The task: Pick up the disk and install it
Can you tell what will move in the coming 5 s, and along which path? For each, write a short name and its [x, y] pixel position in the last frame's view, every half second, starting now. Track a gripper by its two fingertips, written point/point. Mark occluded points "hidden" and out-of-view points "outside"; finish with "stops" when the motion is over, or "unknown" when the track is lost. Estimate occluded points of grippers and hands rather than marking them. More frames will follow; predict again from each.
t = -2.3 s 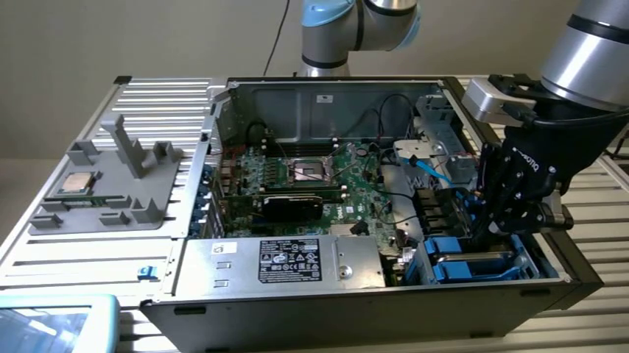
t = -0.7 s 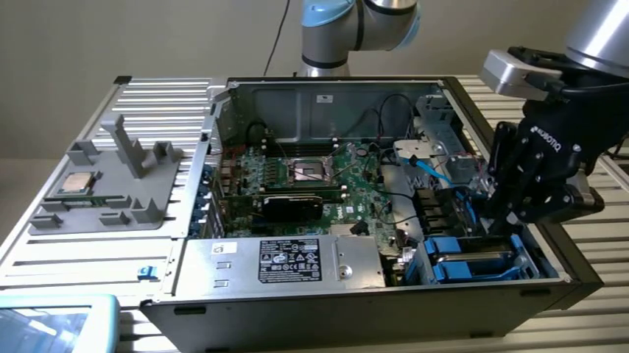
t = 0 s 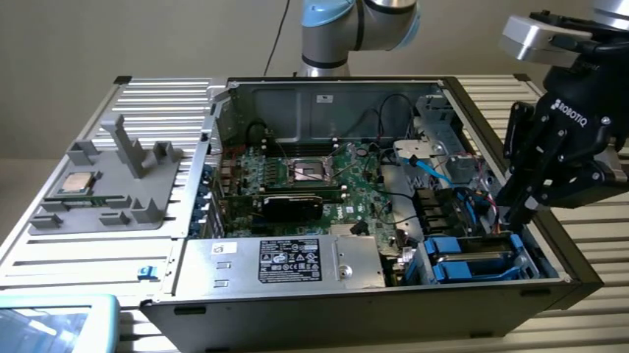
gripper: [508, 204]/[518, 218] [509, 197]/[520, 211] [499, 195]/[509, 209] [493, 189]/[503, 202] [493, 189]/[502, 202] [493, 189]/[502, 202] [492, 189]/[502, 202] [489, 190]/[498, 203] [485, 189]/[494, 202] [482, 191]/[491, 203] [477, 192]/[486, 205]

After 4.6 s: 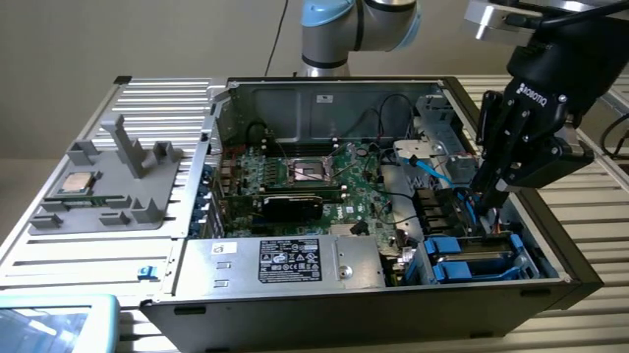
gripper: [481, 191]/[490, 204] [476, 192]/[484, 205] [473, 194]/[482, 206] [473, 195]/[481, 207] [471, 197]/[479, 209] [471, 198]/[480, 211] [473, 203]/[477, 208] stops

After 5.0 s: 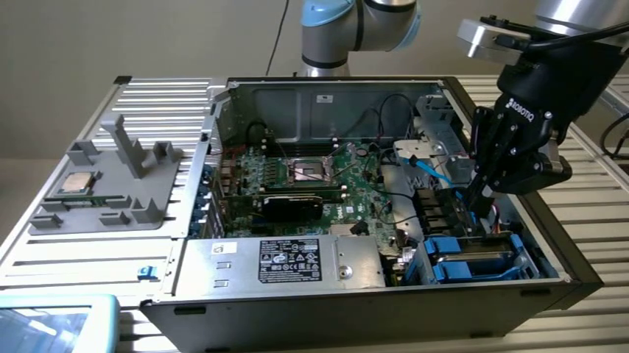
gripper: [474, 204]/[476, 208] [474, 206]/[476, 209] [473, 206]/[475, 210] [472, 213]/[474, 216] [472, 216]/[474, 220] [472, 220]/[474, 224] [472, 223]/[474, 227] [473, 224]/[476, 228] stops

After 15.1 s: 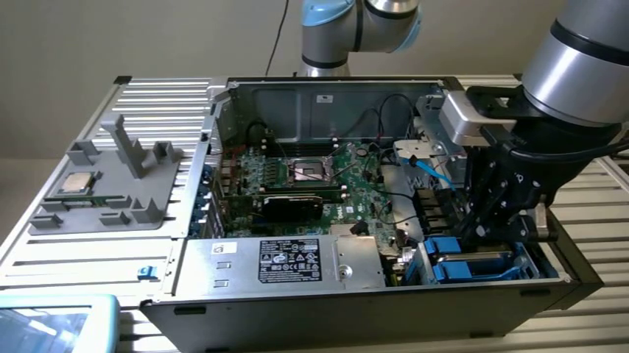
gripper: [470, 233]/[472, 237] [470, 233]/[472, 238] [470, 234]/[472, 238] [470, 234]/[472, 238] [470, 232]/[473, 239] [469, 227]/[476, 242] [475, 223]/[483, 238] [480, 219]/[488, 234] [486, 213]/[495, 228] stops

